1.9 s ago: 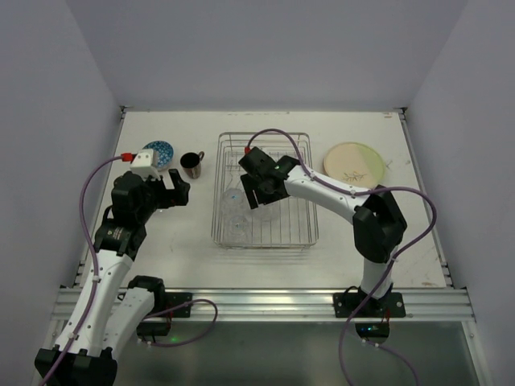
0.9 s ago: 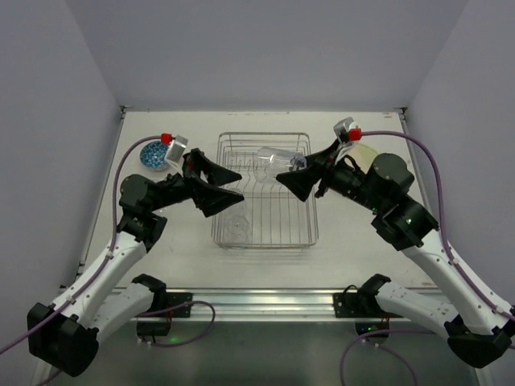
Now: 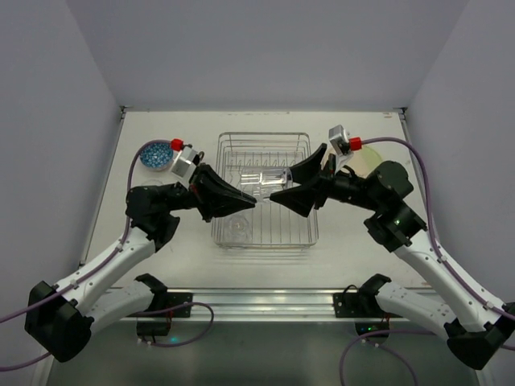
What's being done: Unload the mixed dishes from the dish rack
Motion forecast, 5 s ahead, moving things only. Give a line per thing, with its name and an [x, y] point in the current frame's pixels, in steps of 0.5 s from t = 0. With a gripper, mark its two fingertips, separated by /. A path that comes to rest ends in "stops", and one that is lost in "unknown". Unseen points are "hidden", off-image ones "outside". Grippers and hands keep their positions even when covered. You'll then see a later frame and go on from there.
clear drinking glass: [266, 183] [246, 170] [200, 164] [182, 188] [186, 193] stops
clear drinking glass: [237, 228] [237, 228] [237, 228] [237, 228] [237, 228] [237, 228] [237, 228] [237, 228] [237, 228] [245, 218] [257, 203]
robot's left gripper: [255, 201]/[255, 201] [250, 179]/[250, 179] [206, 176]/[206, 176] [193, 194]/[193, 194] [198, 197]/[198, 197] [193, 196]/[202, 197] [162, 166]/[193, 164] [137, 182]/[170, 176] [143, 187]/[175, 182] [146, 187]/[178, 183] [154, 187]/[185, 184]
robot's right gripper: [271, 196]/[275, 177] [268, 186]/[282, 167] [280, 181]/[303, 168] [281, 181]/[304, 169] [281, 184]/[304, 171] [279, 185]/[303, 172] [260, 192]/[281, 182] [226, 219]/[252, 207] [225, 234]/[245, 218] [229, 234]/[244, 220] [236, 221]/[254, 208]

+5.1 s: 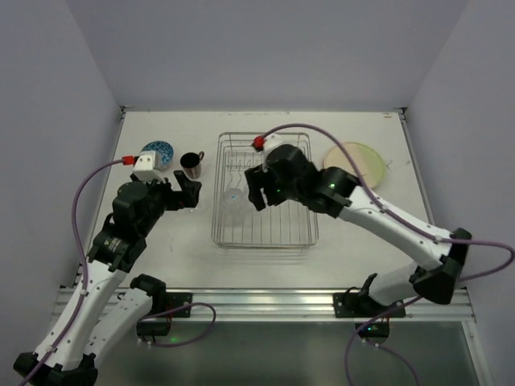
clear drinking glass: [261, 198] [288, 174] [258, 163] [227, 152] [201, 170] [179, 218] [183, 225] stops
robot's left gripper: [171, 184]/[199, 183] [252, 178]/[254, 194] [266, 191]/[265, 194] [261, 171]/[261, 171] [193, 181]/[193, 181] [190, 222]/[190, 222] [197, 228]/[197, 228] [195, 227]/[201, 228] [175, 203]/[205, 205] [144, 189]/[176, 184] [146, 190]/[178, 185]
robot's right gripper: [251, 197]/[270, 187] [289, 176]/[302, 167] [283, 189]/[289, 175] [286, 174]/[304, 164] [293, 175]/[318, 170] [294, 177]/[320, 172] [294, 178]/[320, 172] [293, 178]/[319, 172] [281, 185]/[304, 178] [234, 190]/[259, 180] [225, 202]/[247, 186]

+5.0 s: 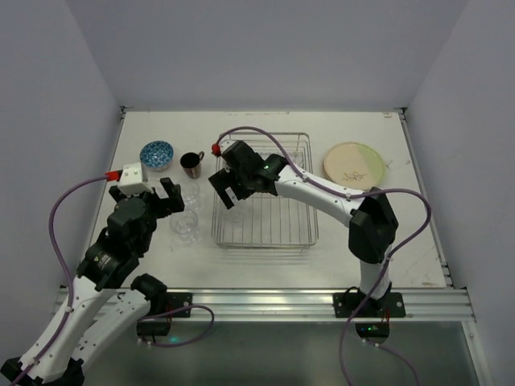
clear drinking glass: [233, 206] [233, 206] [235, 206] [251, 190] [273, 170] [271, 176] [265, 174] [247, 163] [187, 185] [152, 204] [148, 218]
robot's left gripper: [146, 190]/[178, 185] [149, 190]/[181, 185] [150, 189]/[182, 186] [158, 188]/[189, 186] [228, 172]/[244, 186] [256, 182]/[255, 197] [256, 193]/[256, 193] [244, 170]/[244, 170] [183, 167]/[183, 167] [152, 203]/[152, 203] [160, 216]/[160, 216]
robot's right gripper: [225, 202]/[247, 186] [223, 206]/[242, 189] [225, 205]/[240, 192] [233, 197]/[249, 185] [278, 163]/[291, 154] [278, 181]/[281, 165] [276, 183]/[276, 165] [276, 171]/[290, 156] [284, 171]/[304, 159] [287, 174]/[307, 159] [289, 178]/[308, 162]

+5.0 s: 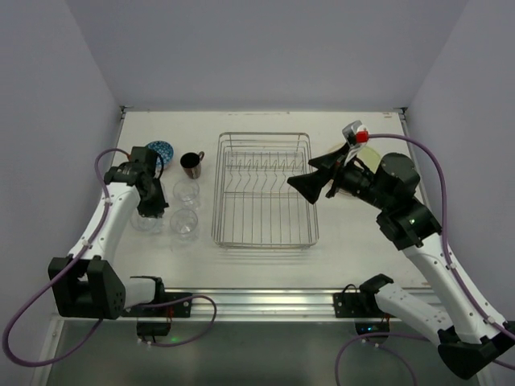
robot's left gripper: [160, 216]/[160, 216] [164, 220]/[164, 220] [165, 220]/[165, 220] [164, 221]/[165, 221] [162, 222]/[165, 221] [141, 212]/[170, 204] [120, 191]/[153, 181] [118, 186]/[153, 181] [108, 206]/[143, 200] [106, 204]/[141, 198] [103, 204]/[139, 197]
robot's right gripper: [289, 179]/[308, 162] [288, 178]/[306, 162] [287, 178]/[306, 162] [287, 178]/[306, 162] [287, 178]/[306, 162] [289, 177]/[309, 162] [314, 165]/[342, 160] [360, 180]/[393, 182] [382, 208]/[414, 211] [376, 211]/[408, 215] [376, 209]/[408, 214]

